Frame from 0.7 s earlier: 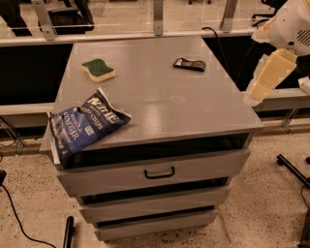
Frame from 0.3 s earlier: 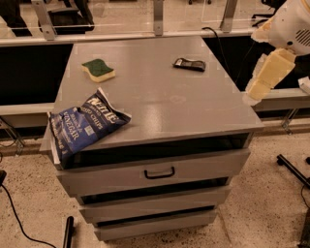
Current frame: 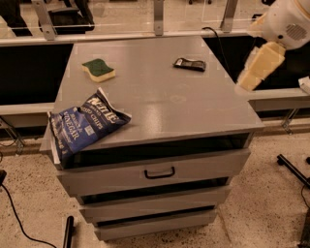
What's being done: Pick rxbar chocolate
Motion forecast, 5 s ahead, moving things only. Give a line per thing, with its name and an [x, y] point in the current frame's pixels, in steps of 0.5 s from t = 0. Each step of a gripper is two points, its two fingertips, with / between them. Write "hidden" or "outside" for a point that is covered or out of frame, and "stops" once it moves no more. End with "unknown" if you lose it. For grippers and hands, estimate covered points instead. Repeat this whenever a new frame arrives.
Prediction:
black RXBAR chocolate bar: [189, 64] [189, 64] [189, 64] [189, 64] [189, 64] [189, 64] [189, 64] [189, 64] [189, 64] [187, 65] [181, 67]
robot gripper: [240, 91]/[247, 32] [218, 71]/[230, 23] [201, 62]/[215, 27] [191, 61]/[205, 36] [190, 69]/[202, 47] [189, 70]/[202, 49] [185, 71]/[199, 52] [184, 74]/[197, 56] [183, 76]/[196, 59] [184, 74]/[193, 61] [186, 70]/[189, 65]

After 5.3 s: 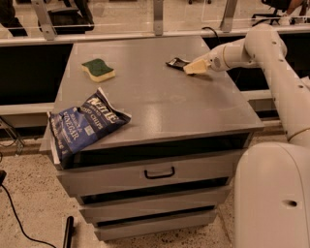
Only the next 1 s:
black RXBAR chocolate bar: [182, 66] [179, 59] [180, 49]
robot gripper: [186, 70]/[189, 65] [185, 63]/[189, 57] [187, 54]/[191, 47]

